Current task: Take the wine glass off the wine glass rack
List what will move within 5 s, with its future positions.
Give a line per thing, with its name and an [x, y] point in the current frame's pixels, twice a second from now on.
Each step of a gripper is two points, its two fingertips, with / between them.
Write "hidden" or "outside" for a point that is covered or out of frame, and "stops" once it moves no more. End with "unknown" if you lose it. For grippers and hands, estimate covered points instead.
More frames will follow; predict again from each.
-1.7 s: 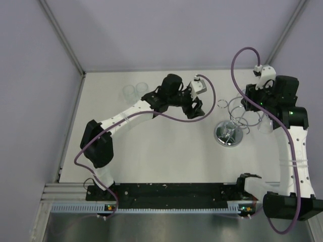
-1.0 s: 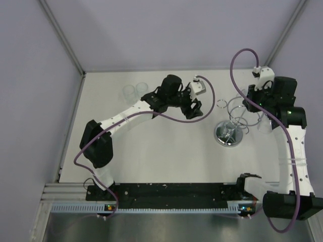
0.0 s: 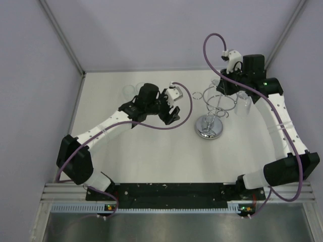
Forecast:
chrome wine glass rack: [214, 115] [208, 110] [204, 109] [204, 111] stops
clear wine glass: [243, 104] [236, 101] [232, 102] [232, 107] [232, 108] [232, 108] [232, 108] [232, 108] [232, 107] [234, 107] [236, 106]
clear wine glass: [215, 90] [210, 86] [209, 85] [209, 88] stops
robot's left gripper: [173, 107]/[180, 118] [170, 107]/[176, 117] [167, 106]/[174, 117] [168, 108]/[174, 119] [169, 111]/[174, 122] [169, 112]/[175, 123] [167, 112]/[172, 123] [166, 109]/[171, 121] [166, 108]/[172, 119] stops
robot's right gripper: [217, 88]/[219, 87] [213, 81]/[215, 80] [208, 80]/[210, 80] [201, 93]/[208, 90] [199, 90]/[215, 82] [237, 101]/[253, 98] [233, 117]/[246, 107] [227, 114]/[239, 103] [226, 111]/[235, 104] [227, 112]/[236, 105] [232, 113]/[242, 107]

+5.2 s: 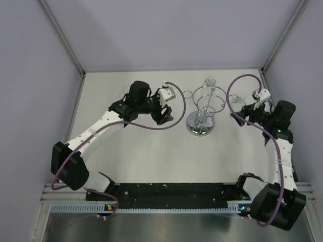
clear wine glass: [237, 106] [245, 96] [260, 68] [227, 62] [210, 62] [206, 62] [204, 60] [201, 55] hidden [121, 88] [127, 98]
robot's left gripper: [168, 107]/[173, 119] [168, 107]/[174, 118] [168, 88]/[175, 101] [185, 73]/[190, 85] [192, 67]/[196, 76] [193, 64]/[197, 71] [194, 60]/[194, 60] [178, 51]/[178, 51] [140, 64]/[140, 64] [117, 86]/[117, 86] [122, 100]/[122, 100]
robot's right gripper: [233, 113]/[243, 107] [239, 112]/[251, 109] [253, 72]/[265, 71] [222, 63]/[229, 65] [205, 63]/[211, 68] [200, 65]/[205, 69] [192, 65]/[200, 72] [190, 73]/[199, 72] [198, 85]/[209, 76] [203, 91]/[216, 83] [203, 94]/[217, 86]

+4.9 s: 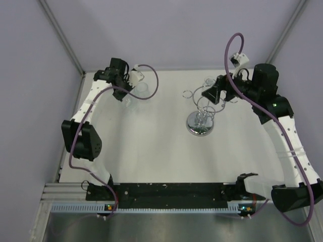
clear wine glass: [126, 97] [128, 100] [129, 102] [130, 104] [130, 105] [130, 106] [130, 106] [130, 106] hidden [130, 106] [130, 106]
robot's left gripper: [121, 98]/[121, 98] [123, 99]/[123, 99] [123, 101]/[123, 101] [124, 103]/[124, 103] [124, 103]/[125, 104] [123, 100]/[125, 103] [115, 81]/[123, 88] [134, 58]/[147, 70] [179, 92]/[184, 106] [182, 82]/[187, 97] [180, 79]/[186, 94]
robot's right gripper: [203, 93]/[217, 85] [204, 94]/[218, 87] [203, 96]/[217, 88] [204, 97]/[218, 89] [205, 98]/[219, 90] [205, 98]/[219, 90] [208, 95]/[222, 89] [244, 81]/[261, 84] [239, 94]/[252, 92] [228, 99]/[233, 90] [220, 95]/[225, 85]

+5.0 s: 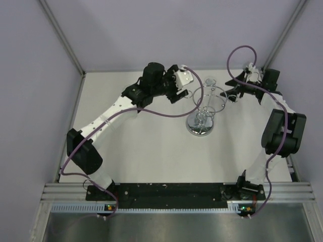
clear wine glass: [209, 89] [211, 91] [214, 93] [216, 94] [216, 94] [216, 94] [217, 94] [219, 93] [227, 88] [240, 76] [235, 55]
robot's left gripper: [180, 79]/[186, 94] [187, 86]/[191, 101] [182, 75]/[186, 90] [174, 79]/[178, 94] [169, 77]/[175, 92] [167, 79]/[173, 94] [167, 80]/[173, 94] [167, 82]/[172, 96] [166, 81]/[172, 95] [167, 78]/[174, 93] [161, 69]/[170, 84]
robot's right gripper: [220, 94]/[225, 84] [220, 99]/[226, 89] [217, 108]/[223, 98] [218, 109]/[225, 99] [217, 101]/[225, 91] [212, 99]/[219, 89] [213, 98]/[219, 90] [215, 96]/[221, 89] [219, 93]/[227, 87] [234, 82]/[244, 79] [228, 57]/[240, 55]

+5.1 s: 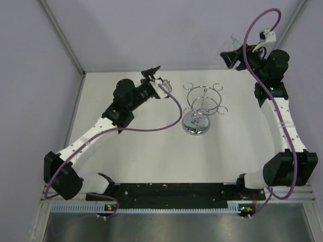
clear wine glass: [231, 49] [194, 59] [185, 68] [185, 69] [182, 68] [161, 81] [141, 94] [144, 103] [142, 104] stops
robot's left gripper: [160, 67]/[169, 81] [170, 76]/[175, 85] [175, 75]/[177, 80] [176, 70]/[176, 71] [174, 61]/[174, 62] [148, 63]/[149, 64] [142, 86]/[142, 87] [143, 99]/[143, 99] [141, 99]/[141, 100] [142, 100]/[142, 101] [143, 102]/[142, 102]
robot's right gripper: [222, 53]/[233, 52] [189, 60]/[194, 60] [181, 69]/[185, 70] [180, 71]/[183, 72] [181, 70]/[187, 71] [197, 66]/[210, 60] [207, 72]/[225, 66] [209, 85]/[226, 74] [207, 90]/[223, 78] [206, 90]/[221, 78] [205, 90]/[220, 79]

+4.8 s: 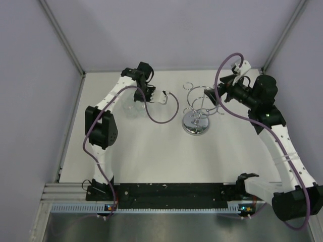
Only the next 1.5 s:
robot's left gripper: [143, 101]/[143, 101] [142, 102]/[142, 103] [144, 99]/[142, 105] [137, 73]/[142, 92]
robot's right gripper: [205, 90]/[220, 79] [204, 90]/[219, 79] [204, 88]/[219, 77] [214, 81]/[233, 76]

